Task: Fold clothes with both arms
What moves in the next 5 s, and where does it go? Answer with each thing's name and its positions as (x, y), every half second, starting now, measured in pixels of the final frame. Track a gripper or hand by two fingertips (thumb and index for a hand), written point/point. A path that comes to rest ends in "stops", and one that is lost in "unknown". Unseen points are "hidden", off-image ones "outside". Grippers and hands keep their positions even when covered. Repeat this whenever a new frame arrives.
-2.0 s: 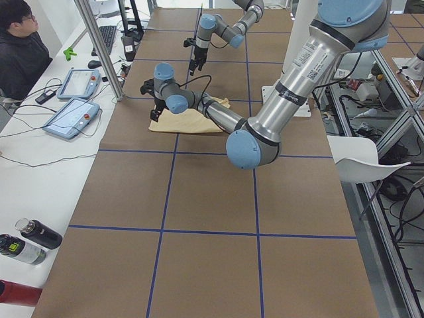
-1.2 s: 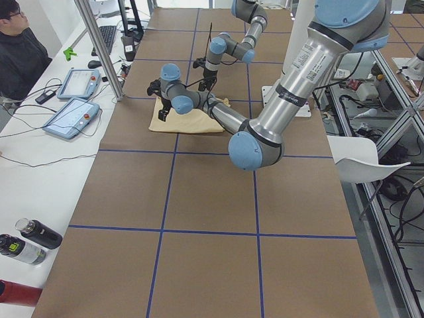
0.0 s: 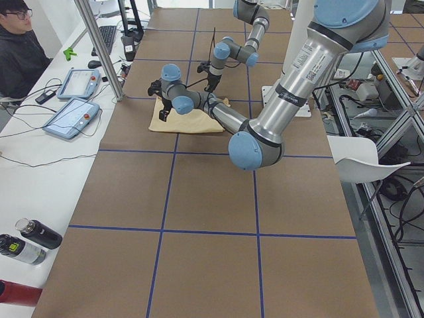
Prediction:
pale yellow garment: (188, 115) (191, 112) (194, 109) (198, 106) (201, 104) stops
robot's right gripper: (208, 98)/(209, 97) (209, 95)/(209, 95) (214, 84)/(214, 84) (216, 81)/(217, 81) (210, 89)/(215, 83) (212, 92)/(215, 82) (211, 96)/(213, 85) (212, 95)/(213, 84) (213, 94)/(213, 82) (215, 84)/(214, 72) (217, 74)/(216, 62)

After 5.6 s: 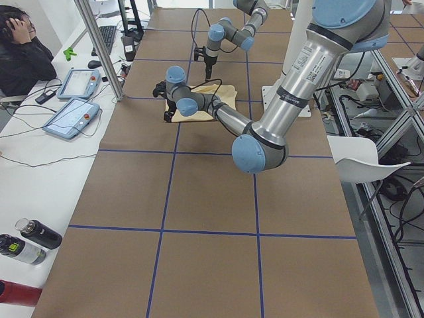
person's right hand: (7, 23)/(11, 18) (7, 27)/(10, 22) (6, 31)/(9, 26) (9, 30)/(11, 24) (13, 27)/(14, 20) (20, 25)/(18, 16) (29, 22)/(25, 14) (25, 23)/(24, 15) (17, 26)/(19, 18) (12, 28)/(16, 21) (11, 28)/(16, 22)
robot's left gripper: (170, 122)/(179, 110) (171, 122)/(180, 111) (171, 123)/(180, 111) (171, 123)/(180, 112) (177, 119)/(185, 107) (207, 117)/(212, 104) (226, 118)/(229, 105) (229, 118)/(230, 111) (232, 119)/(233, 112) (234, 118)/(235, 112) (234, 116)/(235, 112)
robot's right gripper: (207, 82)/(207, 72) (206, 92)/(205, 82) (206, 90)/(204, 80) (207, 81)/(204, 71) (211, 71)/(210, 61) (212, 67)/(215, 59) (216, 68)/(218, 62) (217, 69)/(219, 64) stops

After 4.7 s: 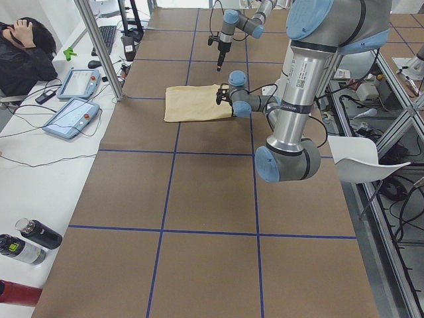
pale yellow garment: (200, 103) (200, 103) (200, 103) (200, 103) (200, 103) (200, 102) (201, 102) (201, 102) (203, 101) (206, 100) (210, 98)
robot's left gripper: (234, 117)/(235, 112) (234, 116)/(235, 113) (235, 113)/(235, 113) (235, 113)/(235, 113) (235, 113)/(235, 112) (236, 112)/(236, 111) (236, 111)/(236, 111) (237, 111)/(237, 110) (237, 110)/(237, 110) (238, 107)/(238, 107) (244, 100)/(245, 99)
robot's right gripper: (218, 71)/(221, 65) (219, 72)/(221, 66) (218, 80)/(222, 74) (216, 86)/(220, 82) (216, 87)/(219, 82) (218, 88)/(220, 84) (218, 88)/(220, 85) (218, 88)/(220, 85) (219, 87)/(219, 87) (219, 87)/(219, 87) (230, 76)/(231, 76)

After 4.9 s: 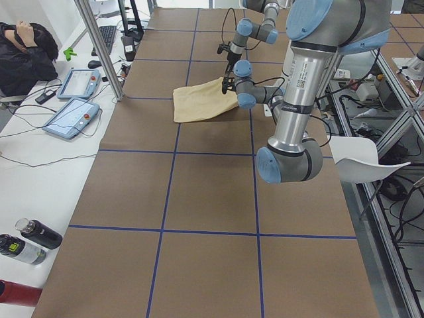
pale yellow garment: (207, 99) (220, 95) (217, 97) (214, 99) (211, 99) (206, 100) (201, 101) stops
robot's left gripper: (242, 102)/(242, 102) (254, 93)/(254, 92) (244, 92)/(244, 91) (220, 95)/(221, 94) (205, 105)/(205, 105) (193, 113)/(193, 112) (183, 116)/(185, 112) (178, 120)/(185, 108) stops
robot's right gripper: (226, 80)/(226, 80) (240, 68)/(240, 68) (233, 73)/(233, 72) (219, 74)/(219, 74) (208, 82)/(208, 82) (200, 83)/(200, 83) (197, 82)/(199, 78) (200, 84)/(204, 77) (211, 91)/(208, 83) (210, 91)/(208, 87) (208, 89)/(208, 89)

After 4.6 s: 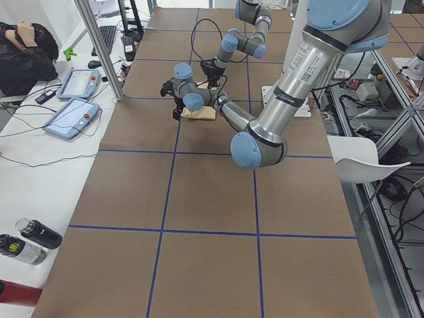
robot's left gripper: (178, 120)/(186, 108) (178, 119)/(186, 107) (179, 118)/(186, 106) (179, 118)/(186, 106) (179, 117)/(187, 106) (186, 116)/(194, 104) (186, 122)/(196, 111) (173, 148)/(189, 138) (184, 183)/(198, 169) (188, 211)/(200, 192) (201, 225)/(211, 203)
robot's right gripper: (209, 90)/(208, 88) (206, 88)/(206, 88) (194, 84)/(194, 84) (178, 85)/(178, 85) (176, 86)/(175, 78) (182, 64)/(182, 56) (196, 37)/(195, 31) (210, 14)/(207, 8) (228, 5)/outside stops

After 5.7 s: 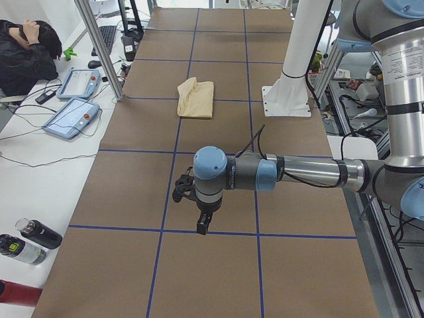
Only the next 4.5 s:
person's right hand: (23, 26)/(26, 21) (20, 26)/(23, 20) (18, 25)/(20, 19) (15, 27)/(19, 21) (12, 29)/(19, 23) (10, 31)/(19, 26) (11, 30)/(20, 25) (9, 31)/(19, 26) (11, 30)/(22, 25) (14, 30)/(25, 24)

